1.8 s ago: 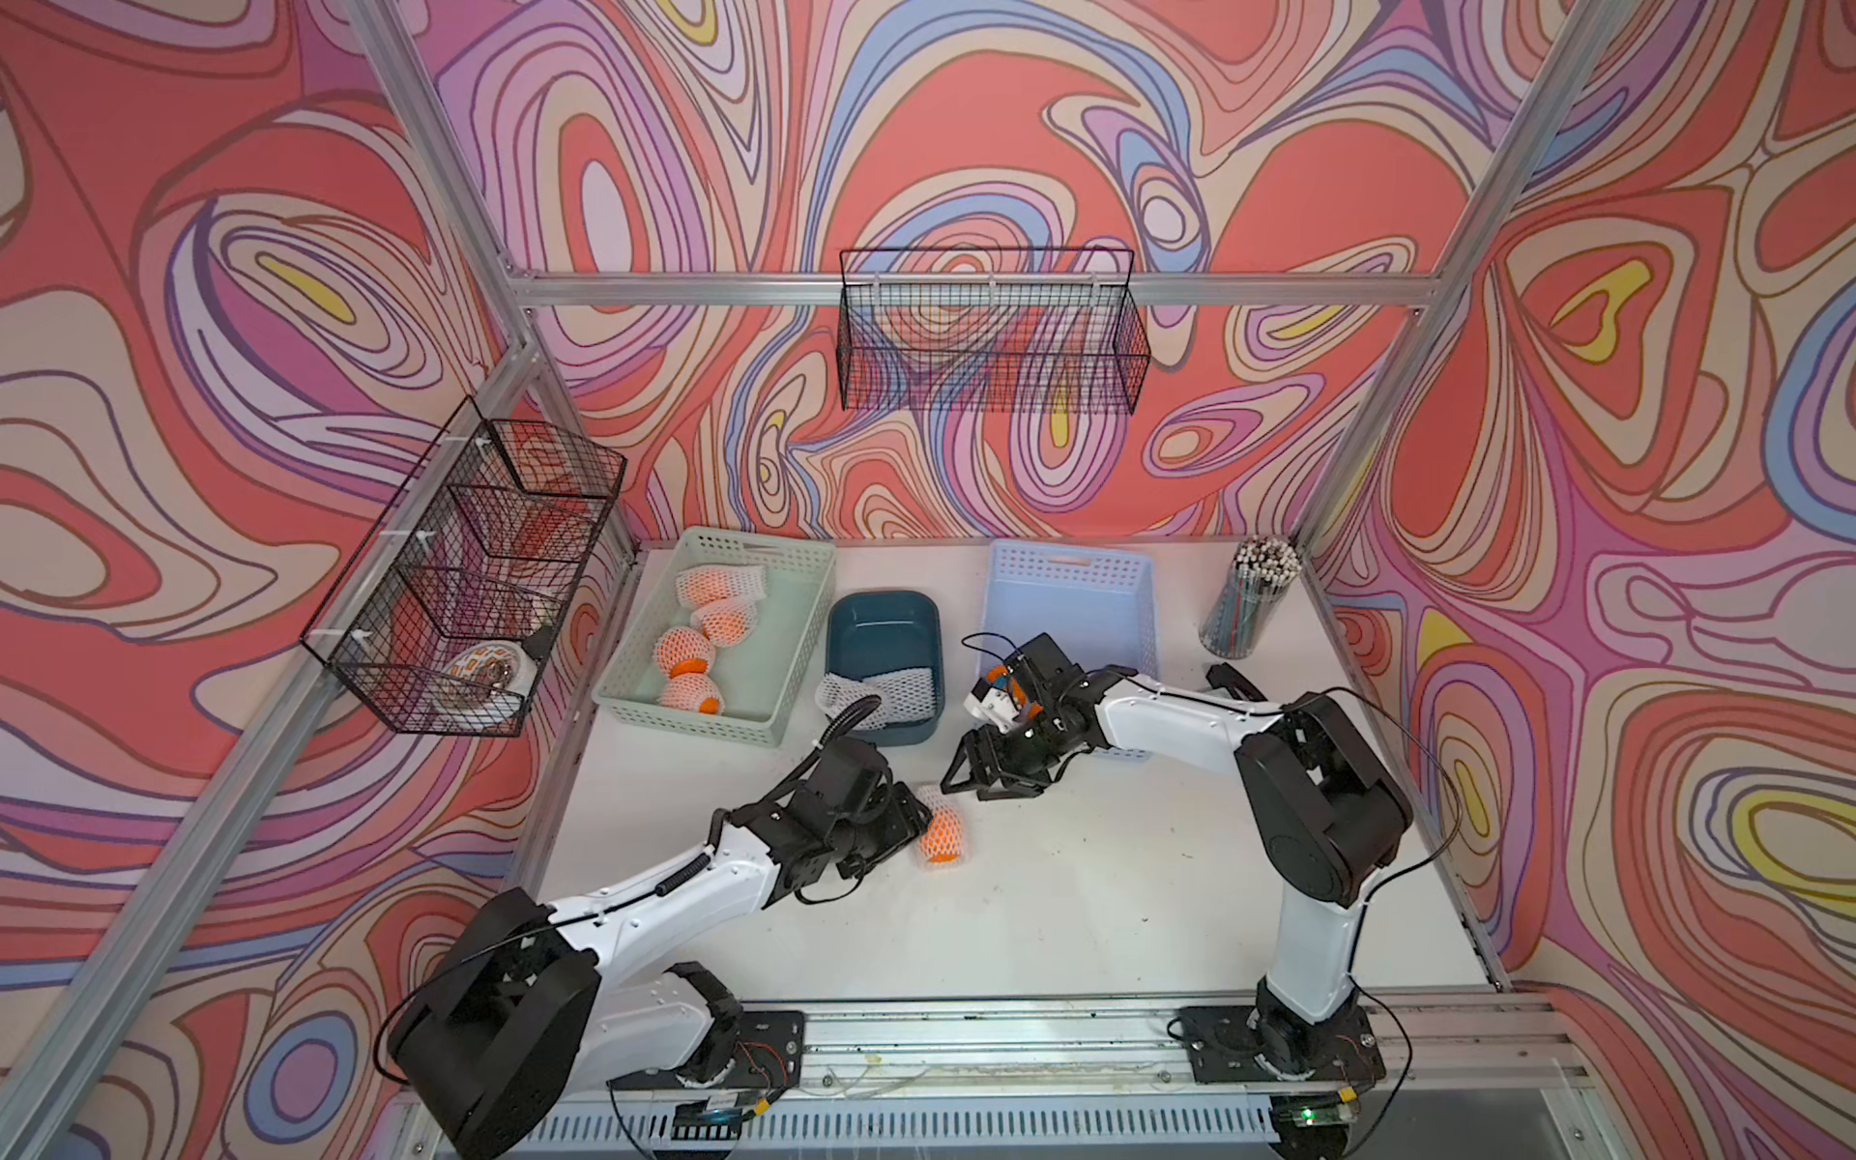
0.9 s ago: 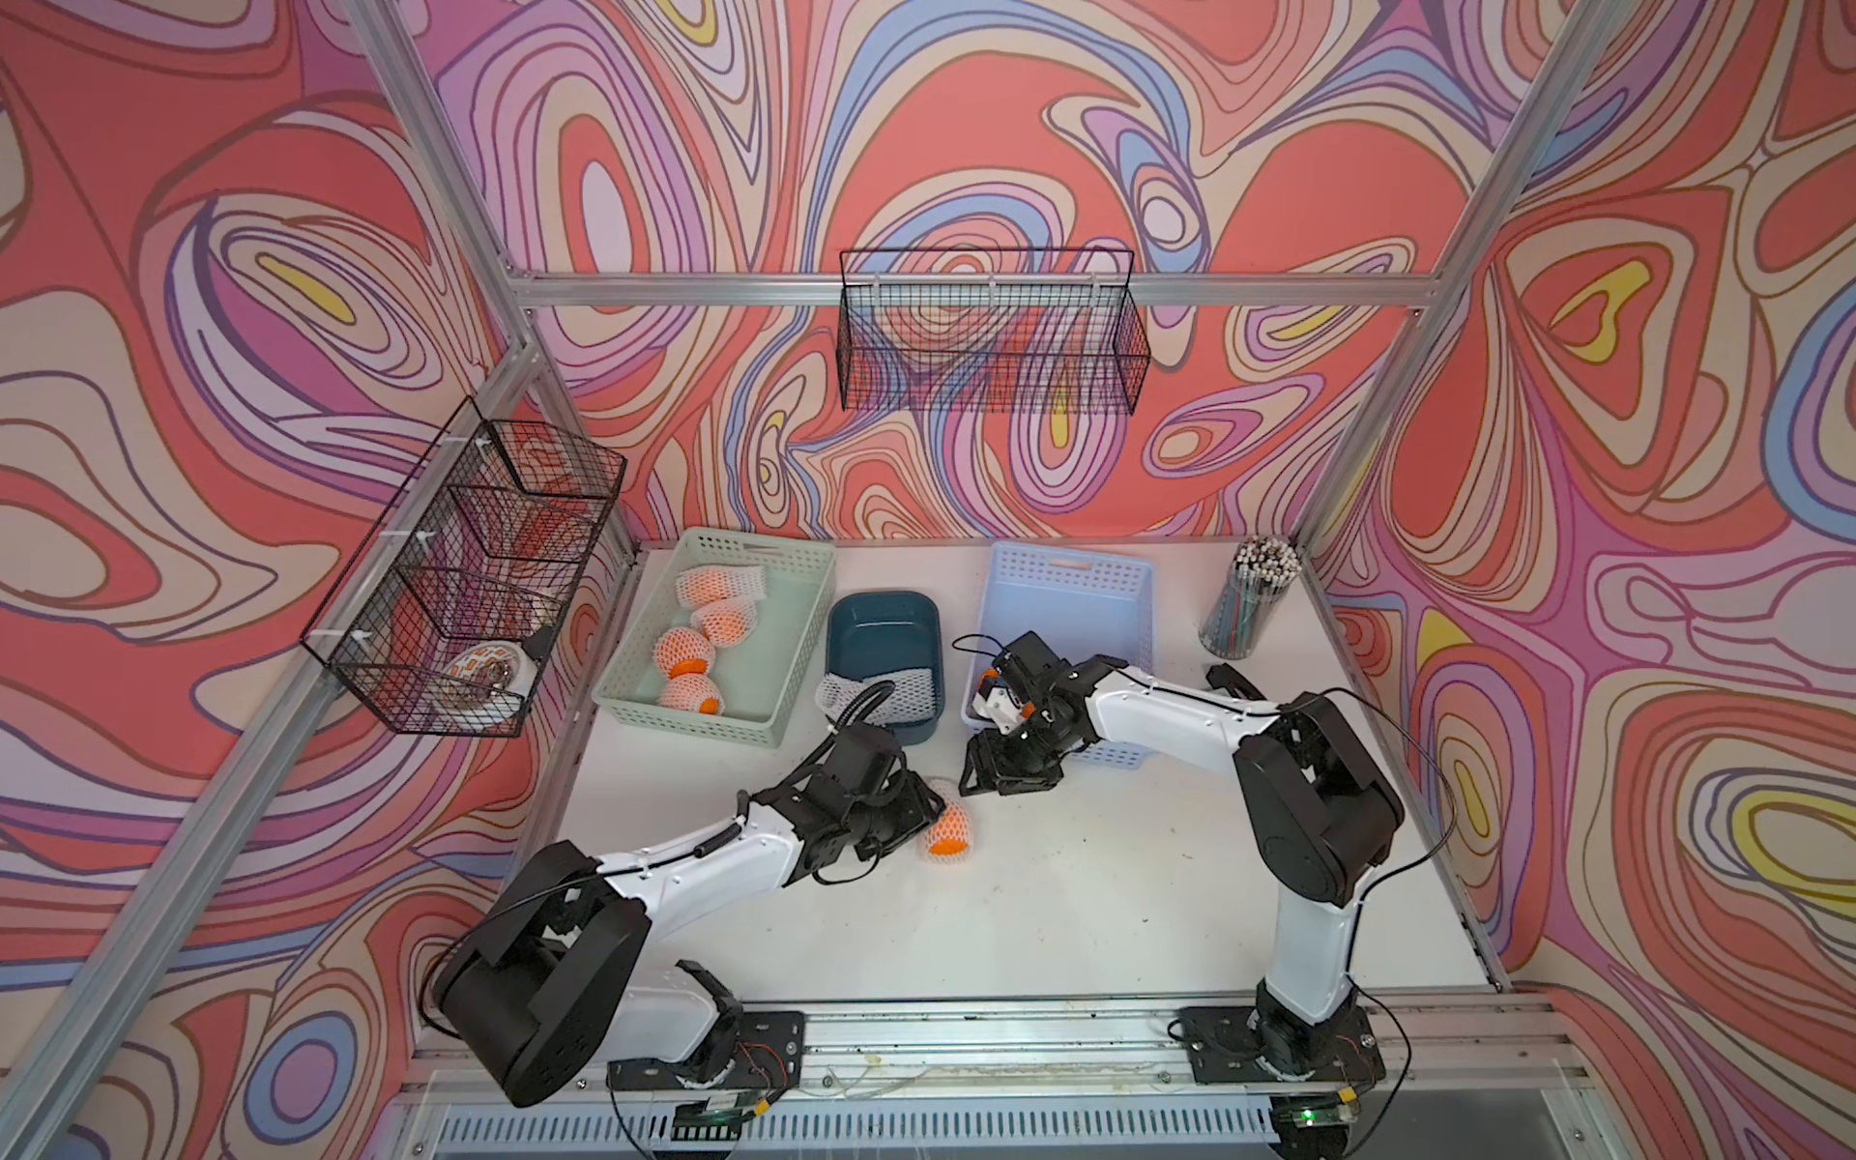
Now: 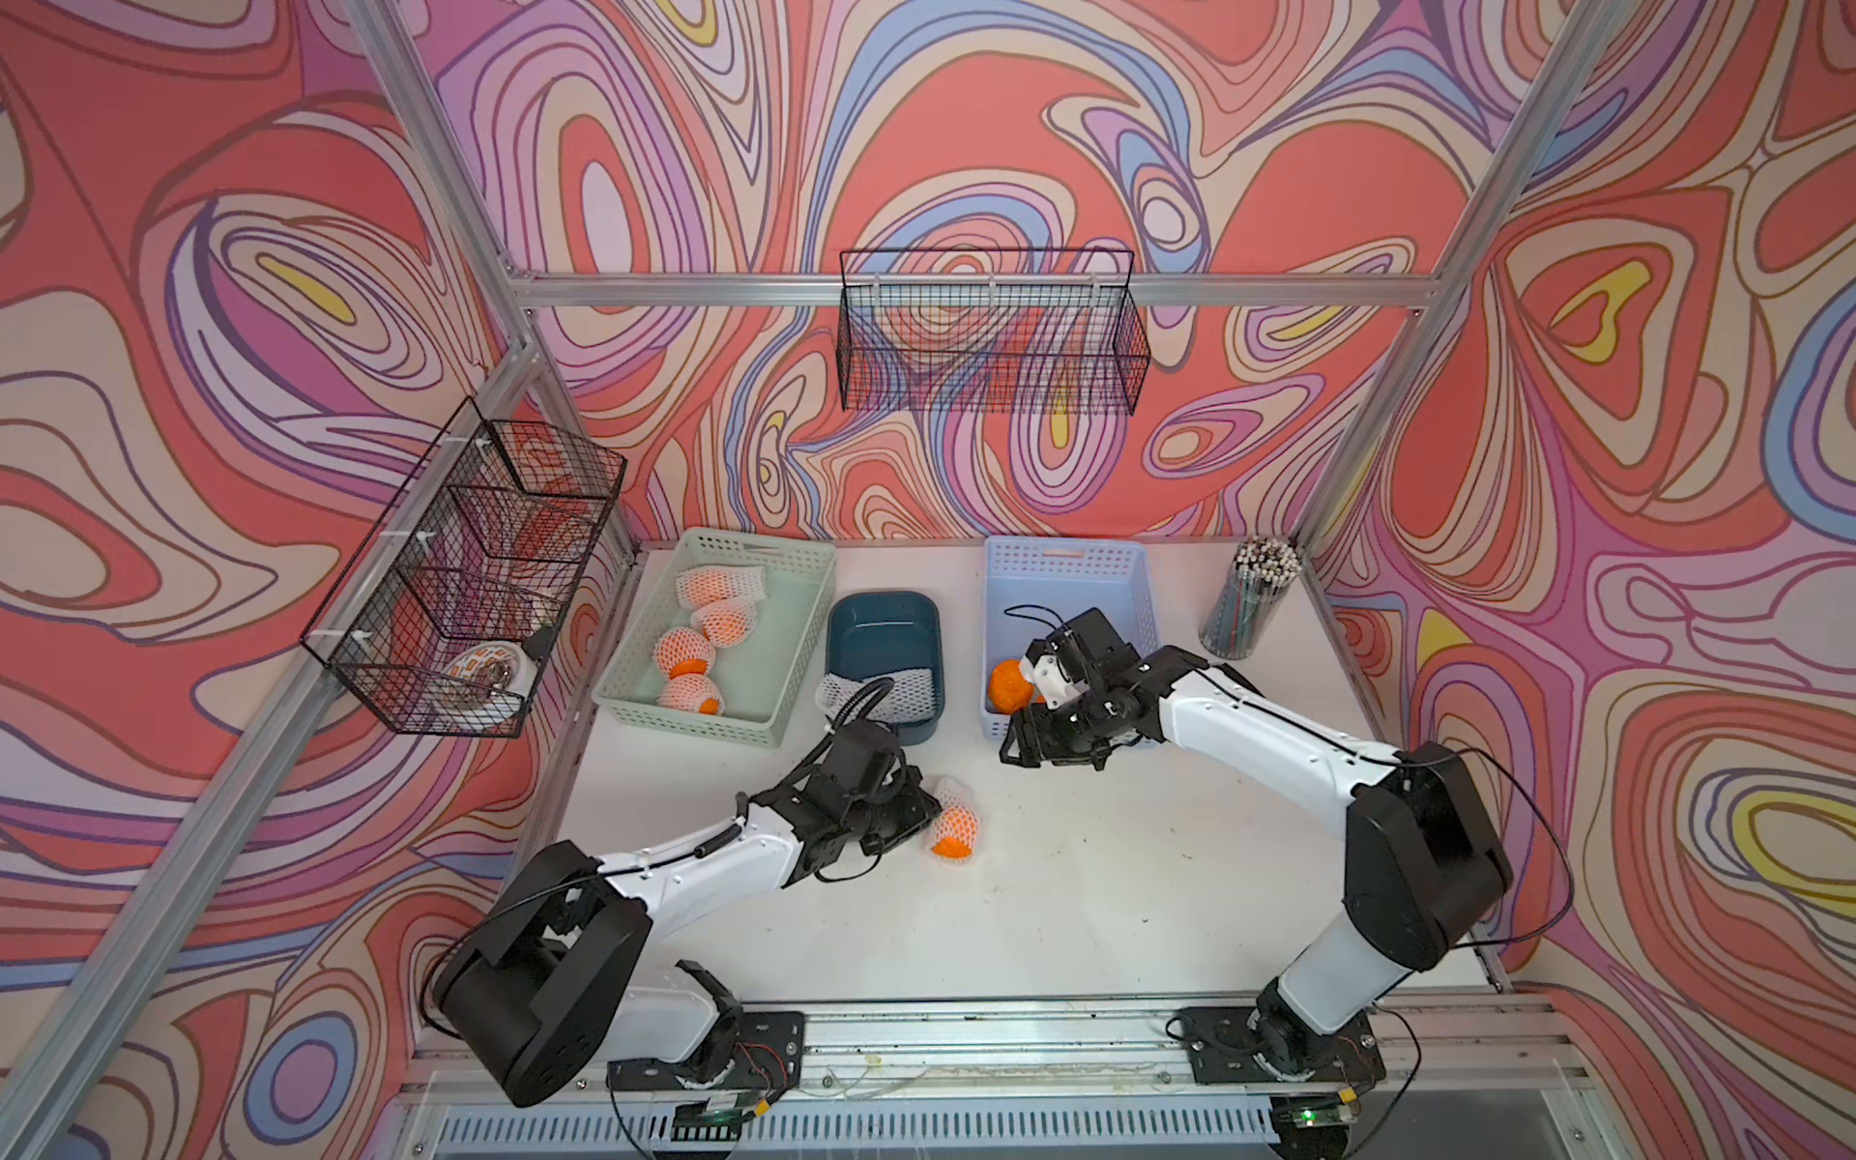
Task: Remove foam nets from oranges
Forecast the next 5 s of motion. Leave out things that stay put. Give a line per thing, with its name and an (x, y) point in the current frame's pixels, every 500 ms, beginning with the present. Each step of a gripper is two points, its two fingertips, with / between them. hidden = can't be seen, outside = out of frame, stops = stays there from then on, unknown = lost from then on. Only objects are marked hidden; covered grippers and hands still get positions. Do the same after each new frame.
robot's right gripper: (1002, 757)/(1040, 755) (973, 792)/(1009, 799) (951, 789)/(984, 796) (945, 794)/(967, 798) (948, 805)/(956, 806) (954, 803)/(955, 803) (955, 787)/(956, 786) (957, 798)/(958, 798) (955, 798)/(956, 798) (955, 799)/(956, 799) (956, 802)/(976, 798)

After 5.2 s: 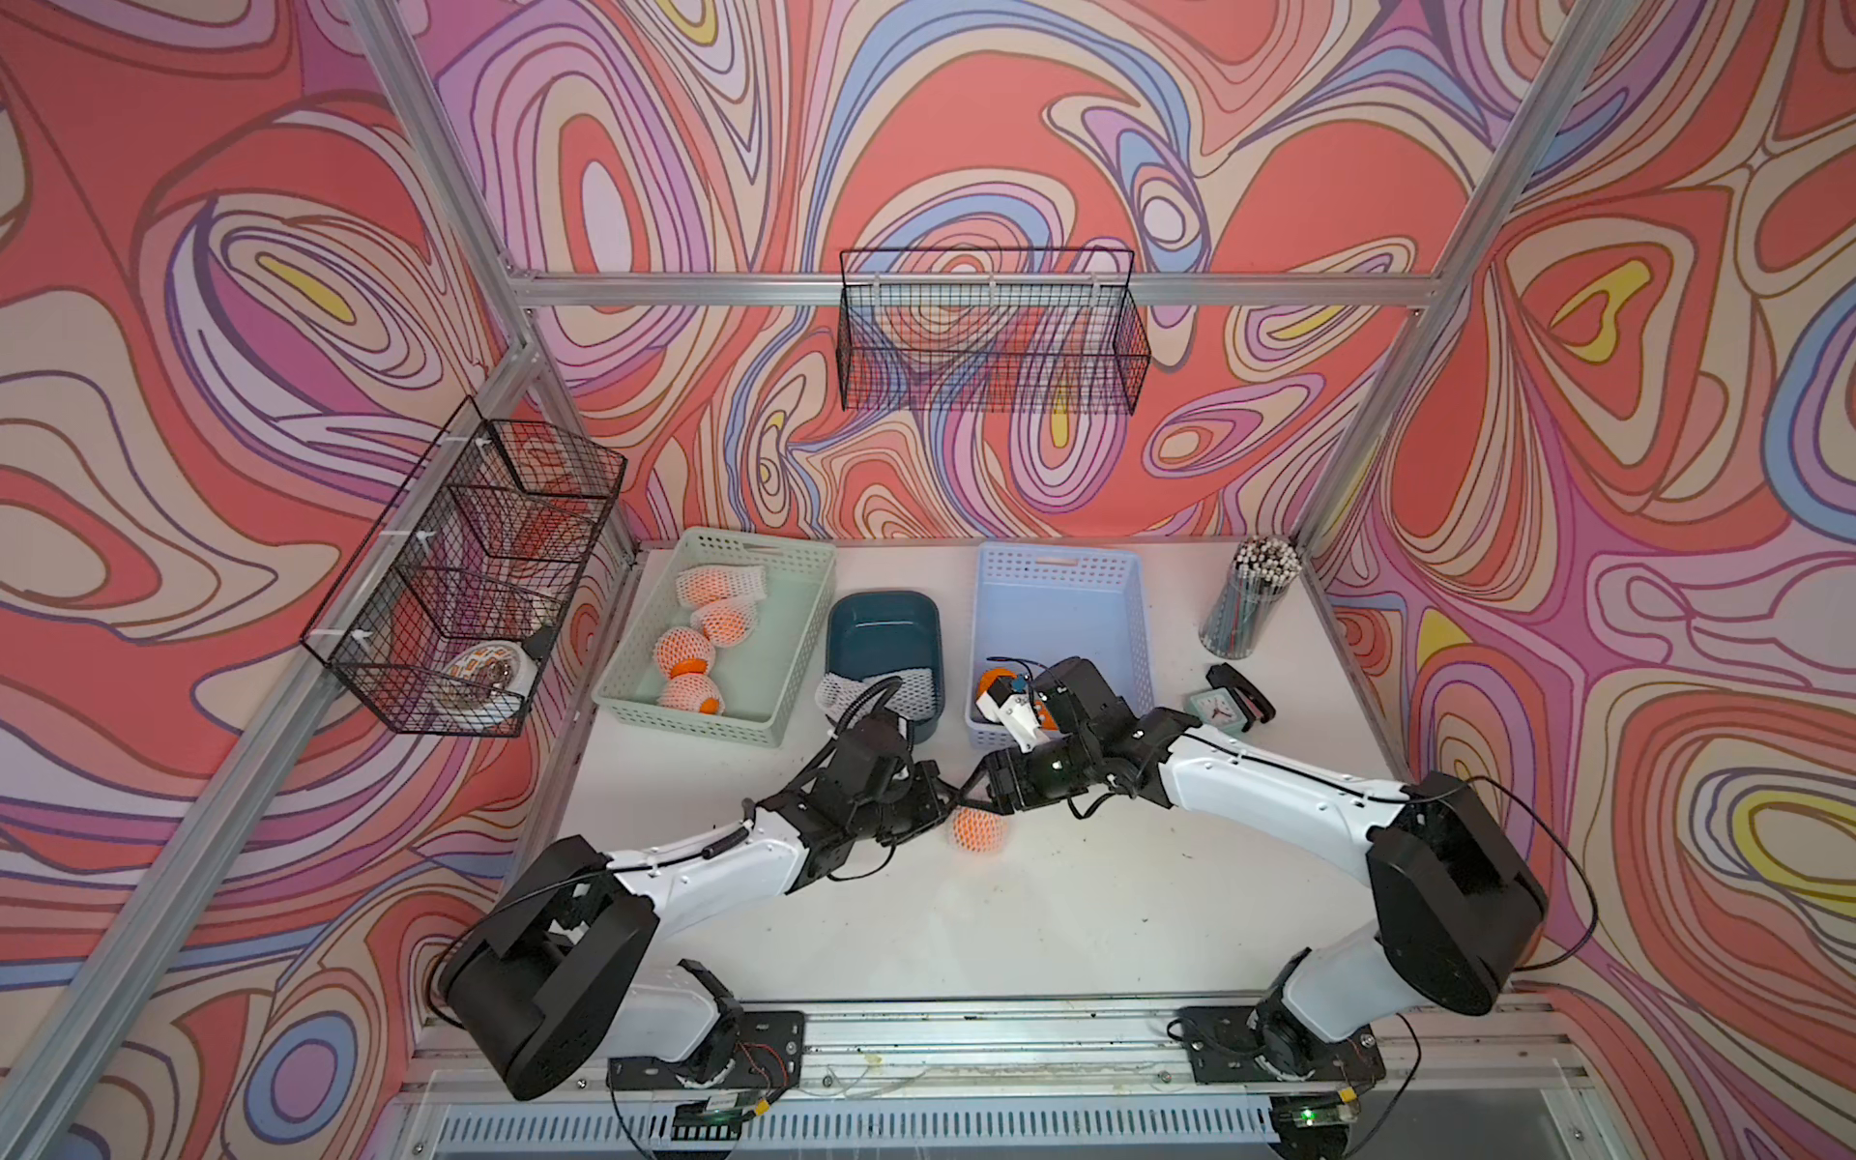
white foam net: (980, 826) (986, 824) (987, 813) (992, 805) (992, 796) (989, 795) (987, 785) (984, 785) (980, 791) stops
robot's left gripper: (960, 797)/(962, 796) (961, 804)/(963, 803) (951, 811)/(954, 810) (900, 801)/(919, 794) (874, 819)/(894, 813) (888, 826)/(907, 820) (912, 822)/(934, 813) (920, 821)/(953, 804) (934, 807)/(966, 784) (938, 788)/(964, 766) (949, 778)/(972, 757)
robot's right gripper: (959, 800)/(988, 794) (978, 805)/(1022, 802) (969, 791)/(1017, 798) (974, 791)/(1020, 802) (970, 782)/(1005, 791) (976, 777)/(985, 779) (974, 760)/(977, 760) (974, 769)/(977, 770) stops

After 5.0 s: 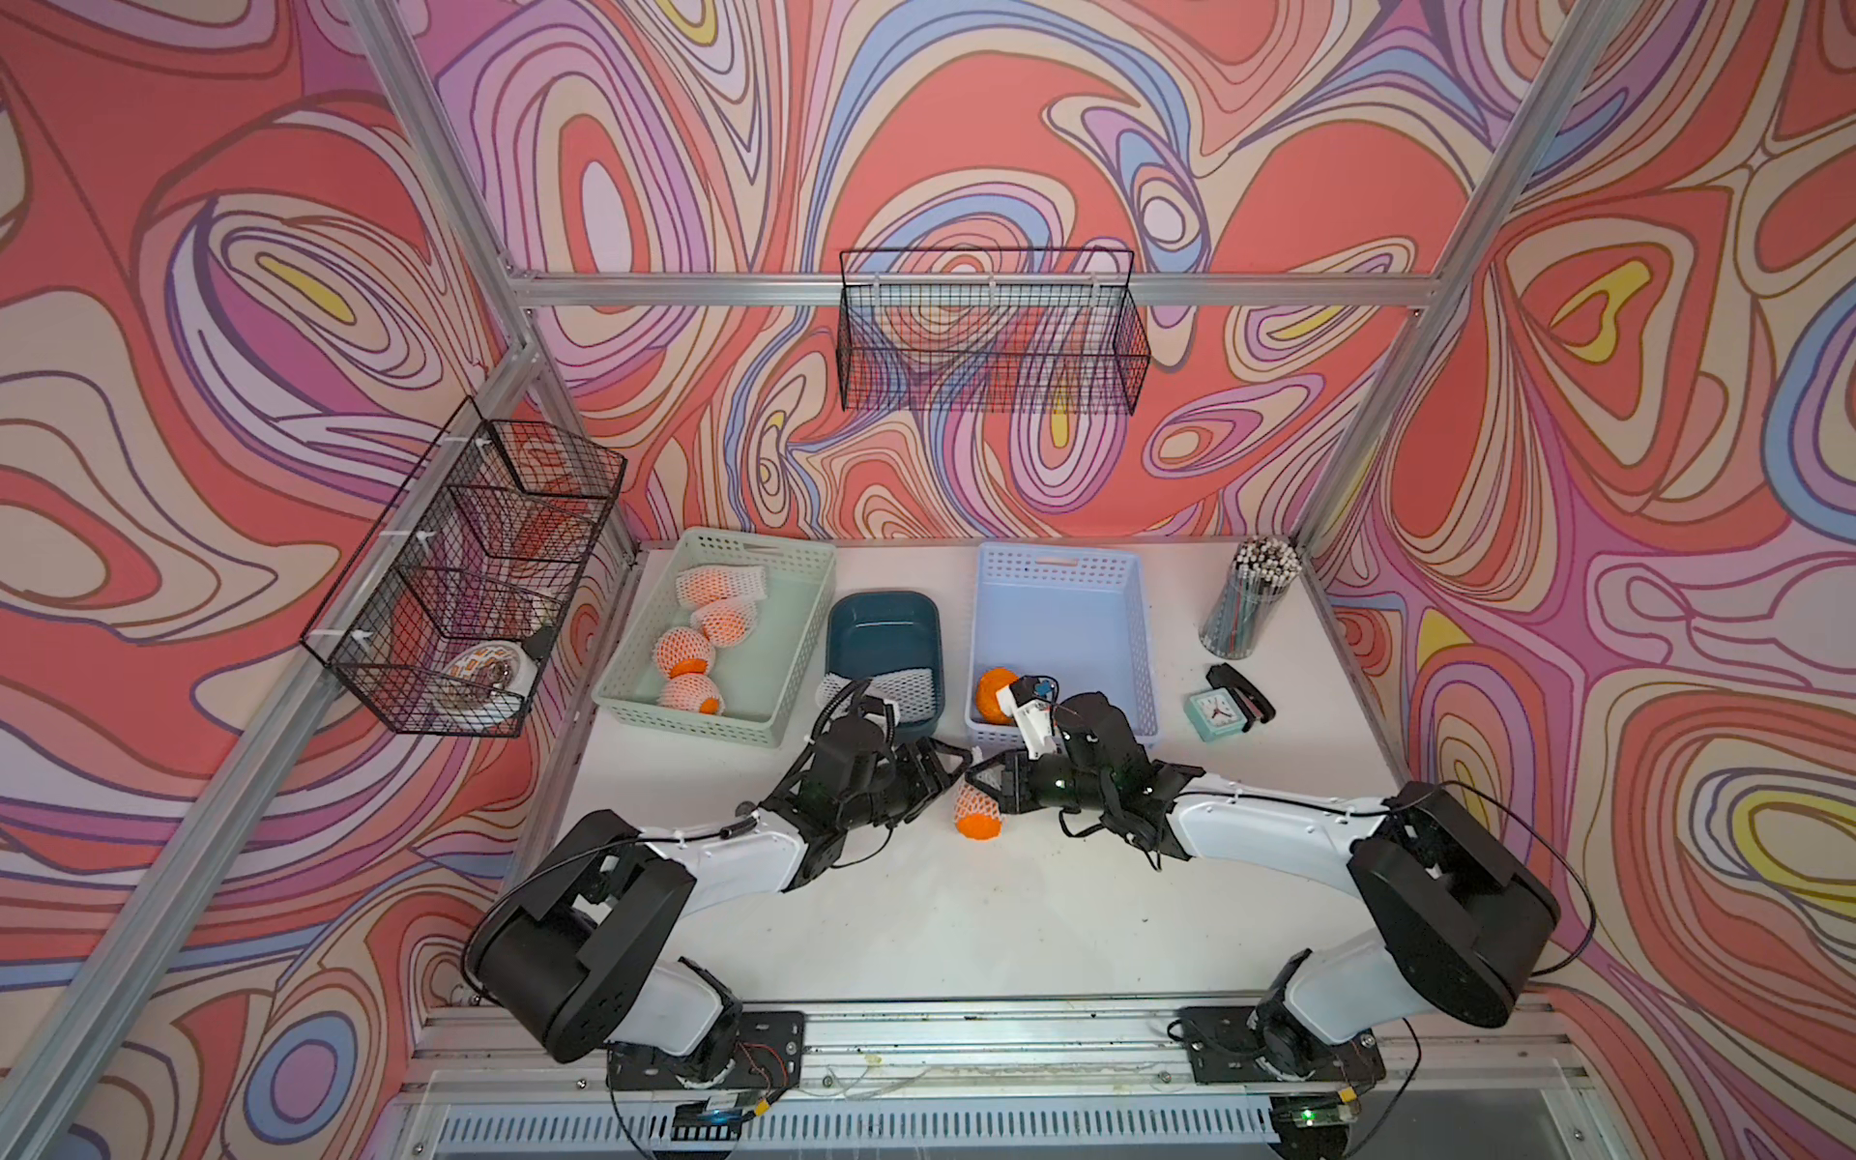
orange: (977, 818) (989, 838) (1035, 884) (1052, 882) stops
white foam net: (977, 800) (968, 793) (964, 776) (958, 772) (938, 760) (904, 706) (898, 687) (885, 677) (873, 661) (867, 669) (861, 671)
robot's left gripper: (949, 778)/(972, 757) (971, 753)/(977, 748) (964, 756)/(971, 750) (967, 749)/(968, 748) (947, 725)/(948, 724) (910, 655)/(912, 654) (912, 655)/(918, 654) (879, 637)/(927, 626) (868, 624)/(928, 609) (864, 627)/(923, 608) (855, 647)/(909, 617)
robot's right gripper: (966, 776)/(967, 776) (957, 782)/(959, 781) (954, 781)/(956, 780) (947, 780)/(968, 776) (953, 768)/(994, 758) (983, 780)/(1031, 769) (998, 804)/(1051, 795) (1001, 817)/(1054, 809) (1002, 825)/(1056, 818) (968, 778)/(1003, 780) (879, 697)/(887, 702)

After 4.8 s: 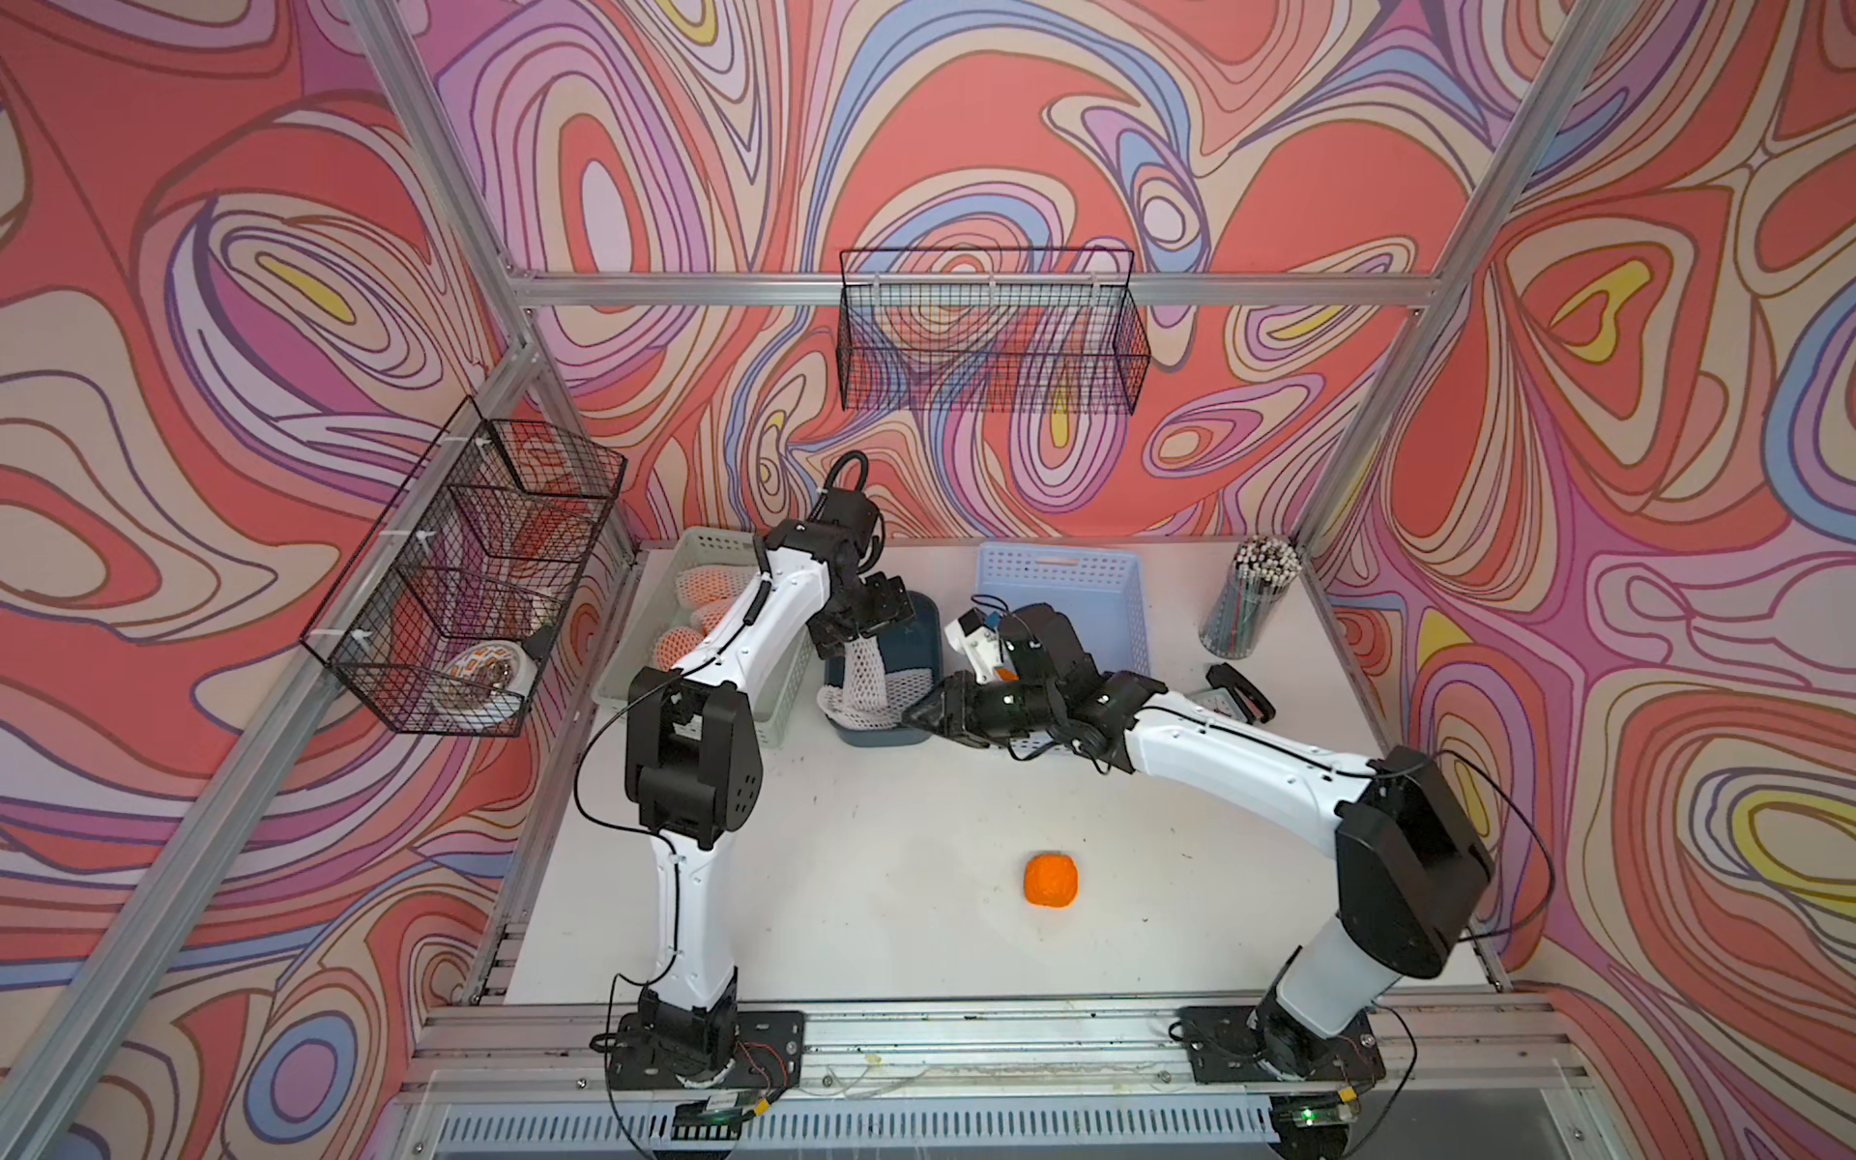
robot's left gripper: (852, 648)/(909, 623) (862, 645)/(914, 610) (855, 637)/(907, 602) (852, 632)/(906, 604) (848, 627)/(904, 608) (818, 679)/(881, 672) (802, 765)/(870, 762) (788, 804)/(858, 800) (781, 811)/(851, 805) stops
robot's right gripper: (903, 717)/(916, 722) (863, 694)/(869, 699) (862, 648)/(868, 654) (873, 642)/(882, 649) (892, 609)/(915, 629) (947, 680)/(994, 695) (1038, 835)/(1102, 839) (1025, 878)/(1091, 879) (1020, 884)/(1083, 885) (1022, 883)/(1072, 882) (1025, 872)/(1065, 871)

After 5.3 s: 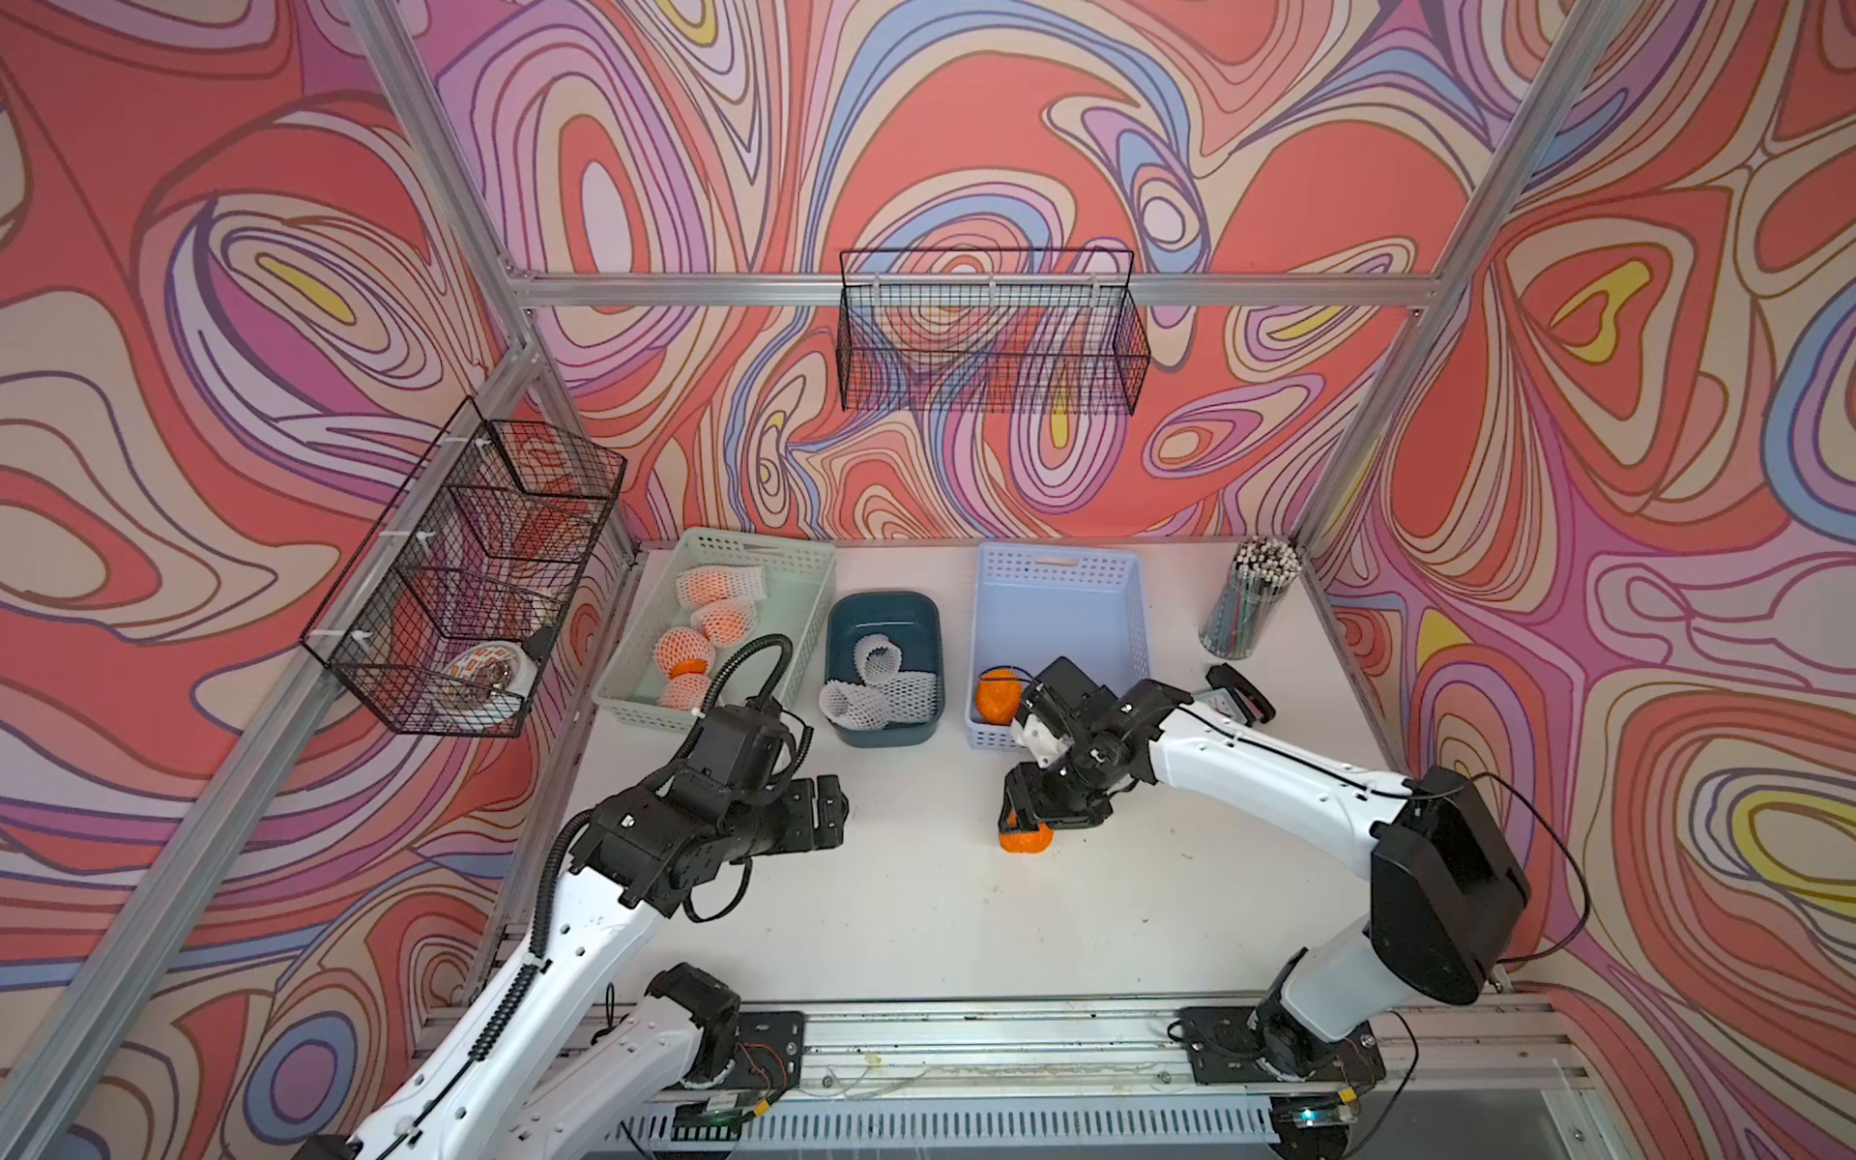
orange: (1024, 829) (986, 731) (1024, 664) (1053, 638) (1066, 662) (1080, 686) (1093, 710) stops
robot's left gripper: (774, 812)/(846, 805) (757, 782)/(833, 775) (724, 782)/(810, 773) (697, 771)/(787, 761) (686, 779)/(777, 768) (688, 778)/(779, 765) (709, 734)/(800, 716) (688, 711)/(768, 675) (688, 682)/(758, 652) (677, 689)/(736, 664) (673, 674)/(728, 650)
robot's right gripper: (1003, 828)/(1042, 825) (966, 728)/(1004, 726) (1003, 658)/(1038, 661) (1034, 636)/(1068, 642) (1062, 648)/(1096, 653) (1082, 688)/(1117, 693) (1074, 706)/(1120, 713) (1067, 677)/(1123, 687) (1062, 635)/(1116, 648) (1059, 645)/(1108, 658) (1060, 666)/(1107, 680)

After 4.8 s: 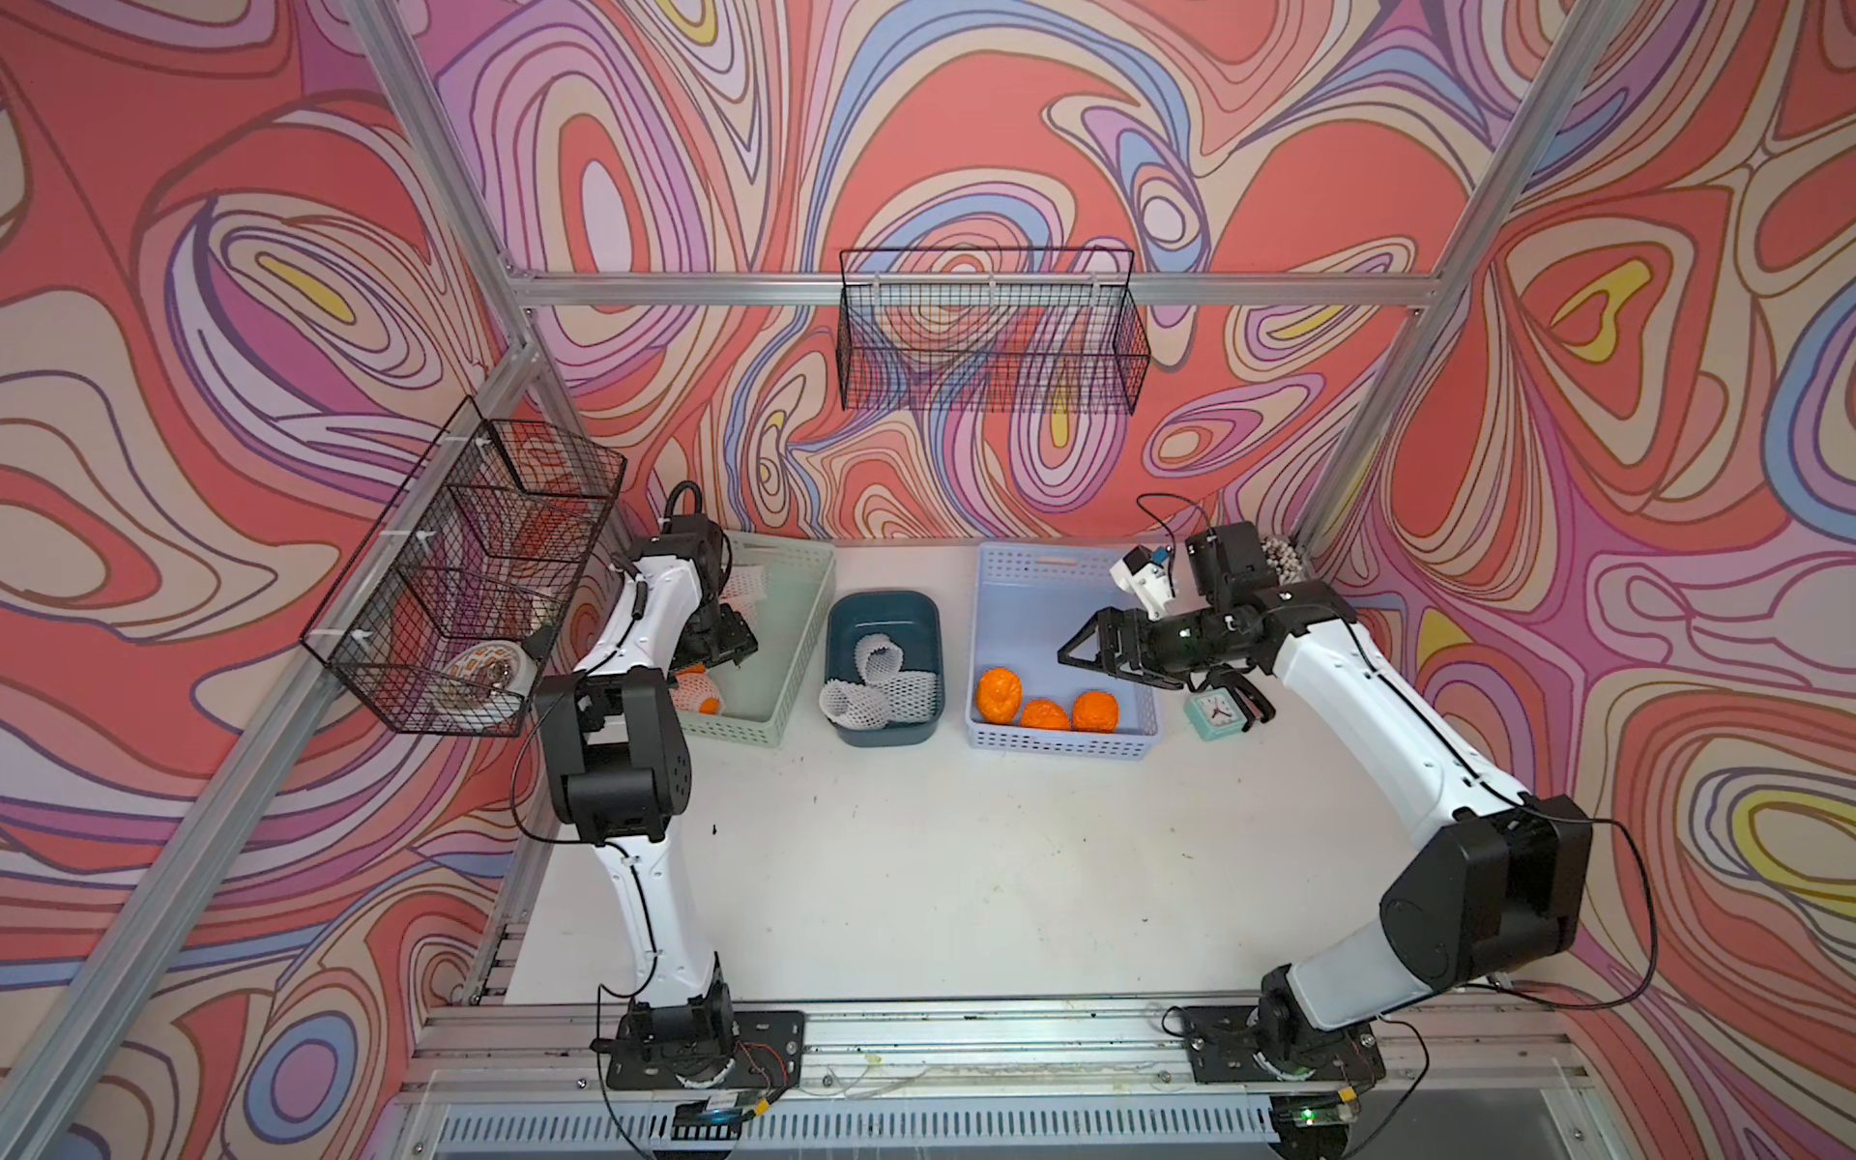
orange in white foam net: (690, 696) (690, 696) (699, 696) (708, 696) (710, 705) (713, 699) (721, 701) (722, 702) (722, 702) (724, 686) (737, 651)
robot's left gripper: (678, 683)/(735, 660) (673, 679)/(727, 657) (677, 684)/(726, 665) (683, 693)/(728, 677) (687, 699)/(725, 686) (693, 684)/(727, 671) (680, 697)/(738, 673) (694, 711)/(752, 683) (701, 719)/(747, 696) (703, 694)/(742, 675) (712, 640)/(755, 623)

